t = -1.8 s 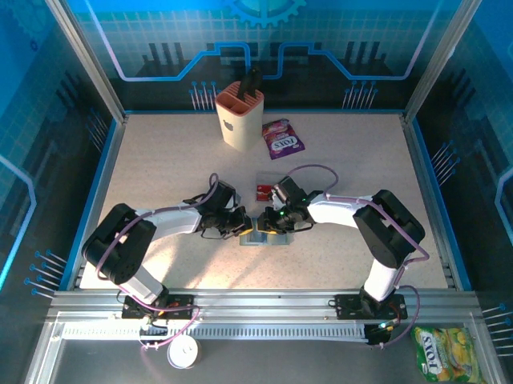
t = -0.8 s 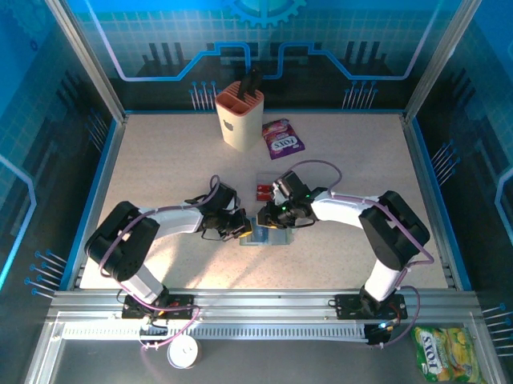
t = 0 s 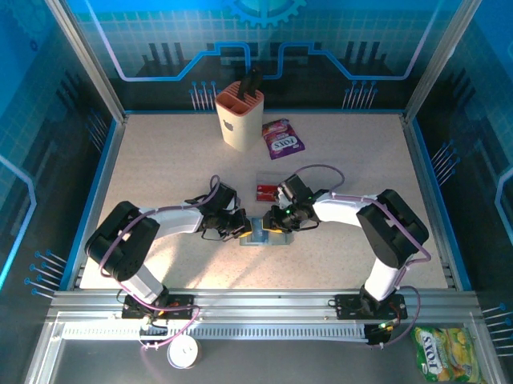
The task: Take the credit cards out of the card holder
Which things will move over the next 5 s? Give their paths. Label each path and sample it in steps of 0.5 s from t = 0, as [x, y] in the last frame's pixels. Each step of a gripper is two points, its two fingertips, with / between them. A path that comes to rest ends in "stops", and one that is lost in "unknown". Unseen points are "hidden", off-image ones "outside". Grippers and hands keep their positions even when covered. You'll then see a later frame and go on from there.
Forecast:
blue credit card: [259, 230] [259, 230] [260, 230] [262, 229] [269, 227] [275, 212] [276, 192] [273, 175] stops
robot's left gripper: [250, 232]/[251, 232] [251, 232]/[251, 231] [251, 232]/[251, 231] [251, 232]/[251, 231] [251, 232]/[251, 231] [250, 230]/[252, 230] [249, 227]/[251, 226] stops
robot's right gripper: [265, 228]/[271, 229] [262, 227]/[267, 229] [263, 227]/[265, 227] [265, 227]/[266, 227] [270, 226]/[270, 227] [277, 214]/[278, 214] [278, 190]/[278, 189] [276, 174]/[276, 173] [276, 172]/[276, 171] [276, 181]/[276, 177] [274, 168]/[275, 162]

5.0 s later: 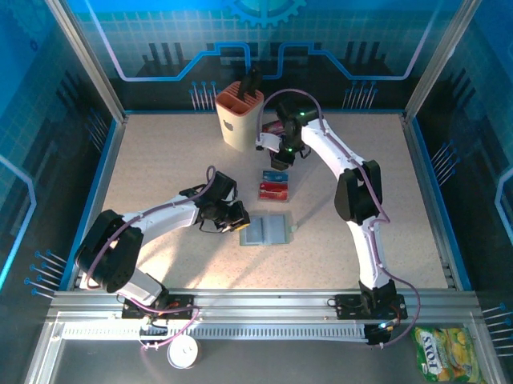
robot's left gripper: [246, 225]/[248, 224] [246, 225]/[248, 224] [246, 225]/[248, 224] [246, 225]/[248, 224] [245, 229]/[247, 228] [243, 232]/[244, 232] stops
robot's right gripper: [274, 168]/[276, 163] [275, 168]/[277, 163] [274, 171]/[276, 165] [270, 176]/[273, 170] [257, 201]/[262, 198] [256, 218]/[261, 218] [252, 225]/[259, 226] [251, 227]/[259, 228] [252, 230]/[260, 232] [256, 231]/[264, 232] [257, 230]/[265, 232]

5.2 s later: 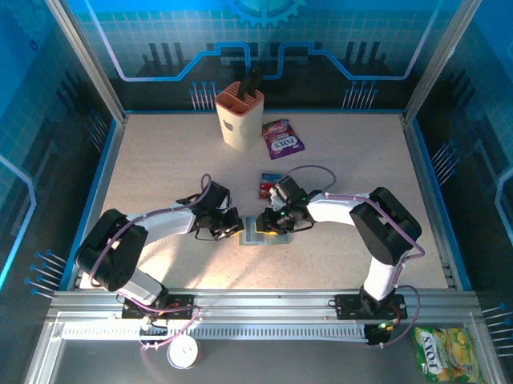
robot's left gripper: [241, 230]/[242, 230] [247, 227]/[251, 224] [248, 230]/[253, 226] [249, 229]/[254, 225] [253, 227]/[256, 225] [253, 228]/[258, 225] [256, 224]/[261, 221] [268, 223]/[272, 221] [274, 225]/[280, 221] [273, 221]/[281, 216] [262, 216]/[269, 211]
robot's right gripper: [258, 230]/[265, 232] [258, 230]/[265, 232] [259, 229]/[265, 231] [259, 229]/[265, 231] [259, 229]/[265, 231] [260, 229]/[266, 231] [267, 224]/[273, 226] [281, 216]/[287, 218] [284, 220]/[291, 222] [284, 219]/[291, 221] [275, 223]/[281, 224]

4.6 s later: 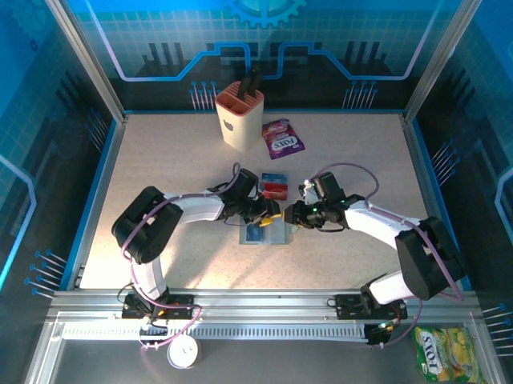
robot's left gripper: [272, 220]/[280, 215] [259, 218]/[266, 213] [244, 227]/[251, 222] [244, 229]/[246, 227] [244, 231]/[245, 230] [244, 231]/[245, 230] [244, 231]/[245, 229] [245, 226]/[247, 225] [251, 226]/[251, 226] stops
robot's right gripper: [284, 219]/[291, 221] [271, 223]/[278, 224] [257, 225]/[264, 226] [254, 226]/[261, 228] stops

